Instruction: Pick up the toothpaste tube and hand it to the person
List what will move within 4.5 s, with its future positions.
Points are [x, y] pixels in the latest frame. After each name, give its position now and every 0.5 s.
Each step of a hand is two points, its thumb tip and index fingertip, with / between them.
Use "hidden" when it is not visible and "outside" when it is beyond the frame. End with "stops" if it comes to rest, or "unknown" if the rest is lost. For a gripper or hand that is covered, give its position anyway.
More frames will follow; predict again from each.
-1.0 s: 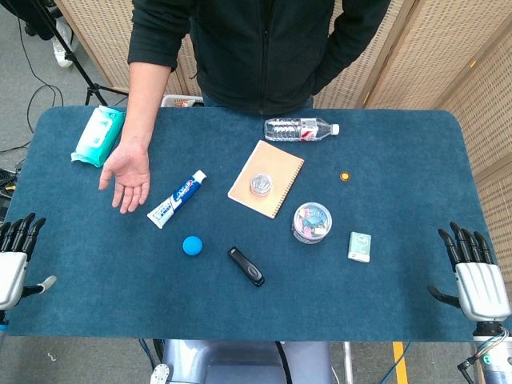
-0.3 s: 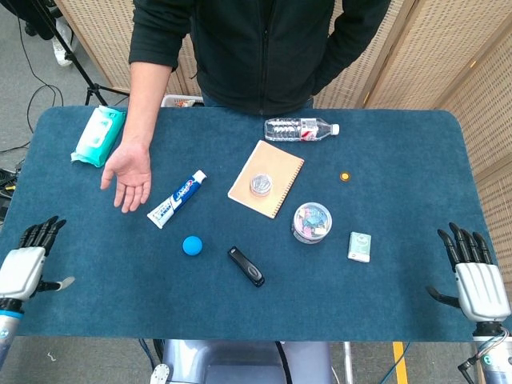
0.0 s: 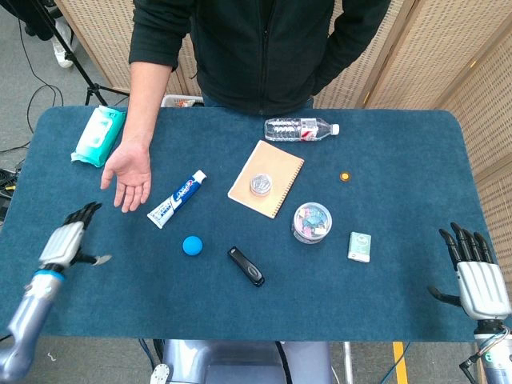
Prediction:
blue and white toothpaste tube: [177, 199] [177, 199] [177, 199] [178, 201] [163, 198] [107, 200] [60, 203] [82, 206] [130, 190] [135, 190]
left robot hand: [110, 257]/[102, 204] [157, 231]/[144, 183] [182, 220]/[176, 173] [182, 210]/[179, 186] [167, 205]/[164, 186] [111, 208]/[108, 189] [62, 213]/[61, 192] [78, 219]/[86, 195] [123, 202]/[131, 181] [131, 202]/[140, 163]
right robot hand: [428, 288]/[440, 230] [431, 285]/[444, 228] [431, 286]/[443, 228] [431, 286]/[443, 229] [429, 287]/[441, 229] [425, 289]/[435, 232] [418, 291]/[424, 234] [419, 290]/[426, 233] stops

